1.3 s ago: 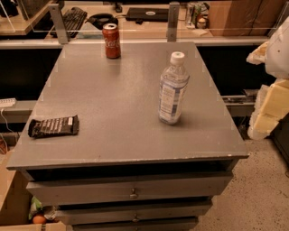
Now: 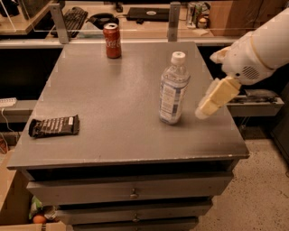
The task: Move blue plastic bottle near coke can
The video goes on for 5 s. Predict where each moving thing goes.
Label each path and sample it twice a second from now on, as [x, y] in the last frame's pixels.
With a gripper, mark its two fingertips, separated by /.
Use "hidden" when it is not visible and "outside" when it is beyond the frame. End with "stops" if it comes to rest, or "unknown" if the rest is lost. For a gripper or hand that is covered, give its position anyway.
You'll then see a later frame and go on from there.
clear plastic bottle with blue label: [173, 90] [173, 90] [173, 90] [172, 90] [175, 81] [174, 69] [166, 59] [156, 47] [145, 39] [134, 33] [130, 34]
robot gripper with yellow fingers: [199, 115]/[212, 58] [184, 115]/[198, 66] [169, 110]/[184, 73] [160, 101]/[172, 78] [163, 89]/[173, 71] [163, 78]/[173, 60] [155, 67]/[165, 51] [146, 54]/[155, 40] [135, 44]/[144, 32] [126, 37]/[134, 26] [121, 37]/[129, 26]

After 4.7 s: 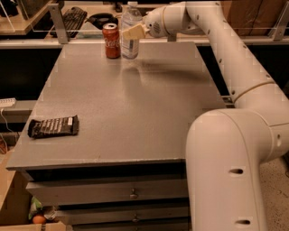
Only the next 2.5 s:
clear plastic bottle with blue label: [131, 32] [129, 35] [128, 36] stops
robot gripper with yellow fingers: [123, 34]/[131, 24] [120, 38]/[129, 27] [117, 43]/[127, 26] [118, 47]/[128, 25] [124, 48]/[133, 23] [156, 41]/[169, 16]

